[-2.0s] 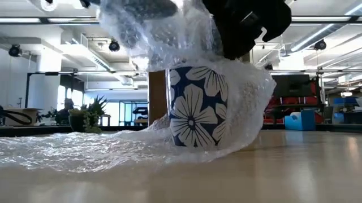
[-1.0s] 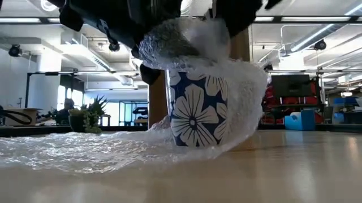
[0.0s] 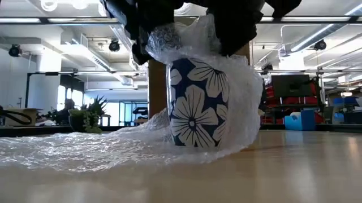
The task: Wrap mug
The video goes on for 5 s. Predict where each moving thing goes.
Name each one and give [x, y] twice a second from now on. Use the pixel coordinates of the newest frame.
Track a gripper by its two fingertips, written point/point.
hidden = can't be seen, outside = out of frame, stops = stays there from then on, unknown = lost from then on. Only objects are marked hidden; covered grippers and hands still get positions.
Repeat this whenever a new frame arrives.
left gripper: [184, 50]/[174, 54] [166, 39]/[156, 41] [179, 40]/[168, 46] [192, 42]/[181, 50] [200, 42]/[189, 54] [188, 46]/[179, 61] [194, 26]/[181, 32] [197, 43]/[184, 54] [197, 48]/[183, 57] [199, 28]/[184, 36] [197, 34]/[184, 45]
right gripper: [213, 60]/[223, 61] [214, 59]/[225, 62] [215, 58]/[226, 62] [216, 58]/[228, 62] [224, 59]/[235, 63] [210, 45]/[221, 48] [217, 44]/[228, 48] [215, 48]/[227, 53] [210, 38]/[219, 41] [214, 39]/[225, 45] [210, 32]/[219, 36]

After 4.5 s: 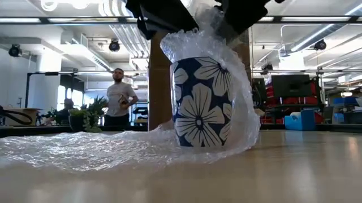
left gripper: [199, 28]/[184, 36] [197, 34]/[184, 45] [196, 41]/[183, 54] [202, 30]/[191, 35] [202, 35]/[190, 41] [199, 44]/[187, 52] [196, 52]/[183, 63] [196, 54]/[182, 65] [201, 20]/[192, 25] [200, 59]/[187, 68] [191, 58]/[176, 69]
right gripper: [214, 39]/[225, 45] [210, 32]/[219, 36] [206, 25]/[214, 28] [209, 48]/[220, 52] [216, 56]/[226, 60] [223, 62]/[232, 65] [230, 67]/[239, 69] [216, 56]/[226, 60] [211, 61]/[223, 68] [219, 64]/[230, 67] [201, 50]/[209, 54]

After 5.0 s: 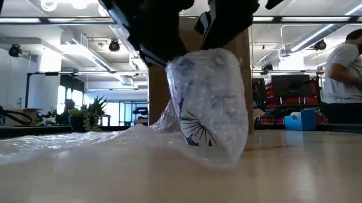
blue floral mug: [204, 101] [200, 101] [196, 100] [194, 100] stops
bubble wrap sheet: [158, 122] [153, 124] [147, 127] [144, 128] [144, 128] [144, 127] [145, 126] [149, 123] [162, 110] [175, 97] [178, 96]
left gripper: [191, 58]/[176, 69] [188, 46]/[177, 55] [186, 35]/[177, 42] [186, 29]/[178, 34] [188, 32]/[180, 37] [125, 71]/[116, 75] [62, 109]/[53, 112] [26, 132]/[17, 134] [100, 88]/[89, 96] [174, 45]/[160, 58] [188, 35]/[174, 50]
right gripper: [201, 50]/[209, 54] [198, 55]/[208, 59] [194, 59]/[207, 64] [193, 57]/[206, 62] [194, 46]/[203, 48] [214, 59]/[221, 62] [234, 72]/[239, 77] [248, 80]/[253, 86] [241, 67]/[245, 72] [233, 53]/[238, 59] [229, 56]/[237, 61]

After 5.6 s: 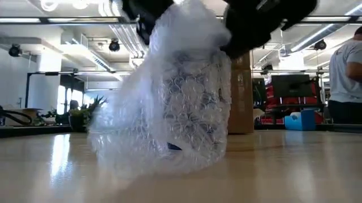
blue floral mug: [193, 100] [196, 100] [204, 100] [215, 100] [215, 101] [215, 101] [217, 101] [223, 99] [219, 100] [219, 100] [225, 99]
bubble wrap sheet: [171, 101] [174, 100] [187, 94] [209, 93] [210, 96] [212, 97] [215, 96] [225, 94] [220, 95] [220, 97] [225, 100]
left gripper: [189, 25]/[175, 41] [148, 45]/[143, 52] [175, 44]/[163, 58] [185, 49]/[172, 65] [191, 52]/[177, 66] [186, 58]/[173, 68] [178, 59]/[164, 69] [209, 38]/[185, 67] [198, 48]/[181, 75] [200, 48]/[182, 75] [206, 39]/[192, 48]
right gripper: [219, 50]/[231, 59] [221, 45]/[235, 58] [235, 48]/[246, 55] [241, 47]/[253, 52] [224, 51]/[240, 57] [214, 53]/[232, 60] [216, 52]/[234, 58] [224, 44]/[241, 51] [224, 36]/[240, 44] [230, 47]/[245, 53] [228, 51]/[245, 58]

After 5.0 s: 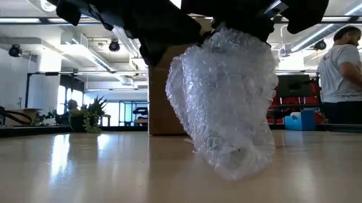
bubble wrap sheet: [225, 100] [220, 100] [220, 100] [225, 102] [232, 103] [234, 104] [237, 104] [239, 104] [241, 104] [243, 104] [246, 104]
left gripper: [206, 39]/[192, 48] [204, 42]/[187, 63] [203, 47]/[184, 70] [205, 49]/[186, 71] [209, 51]/[188, 71] [209, 51]/[189, 71] [209, 46]/[188, 64] [174, 77]/[167, 84] [176, 76]/[169, 83] [188, 65]/[178, 75] [201, 54]/[187, 67]
right gripper: [228, 51]/[245, 58] [222, 30]/[234, 35] [218, 42]/[230, 46] [216, 54]/[228, 58] [214, 45]/[221, 49] [217, 57]/[229, 62] [220, 65]/[236, 69] [219, 66]/[236, 70] [213, 60]/[227, 64] [207, 52]/[217, 56] [201, 44]/[207, 48]

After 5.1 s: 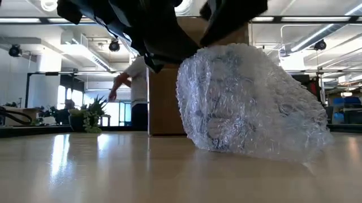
bubble wrap sheet: [246, 104] [247, 104] [247, 104] [248, 103] [249, 100] [251, 100] [253, 100] stops
left gripper: [204, 52]/[189, 65] [205, 51]/[190, 65] [208, 50]/[192, 64] [212, 51]/[193, 66] [213, 50]/[194, 66] stops
right gripper: [200, 43]/[205, 47] [212, 56]/[225, 60] [220, 61]/[235, 66] [220, 50]/[229, 53] [225, 66]/[240, 70] [232, 60]/[245, 63] [229, 62]/[243, 66] [223, 66]/[239, 71] stops

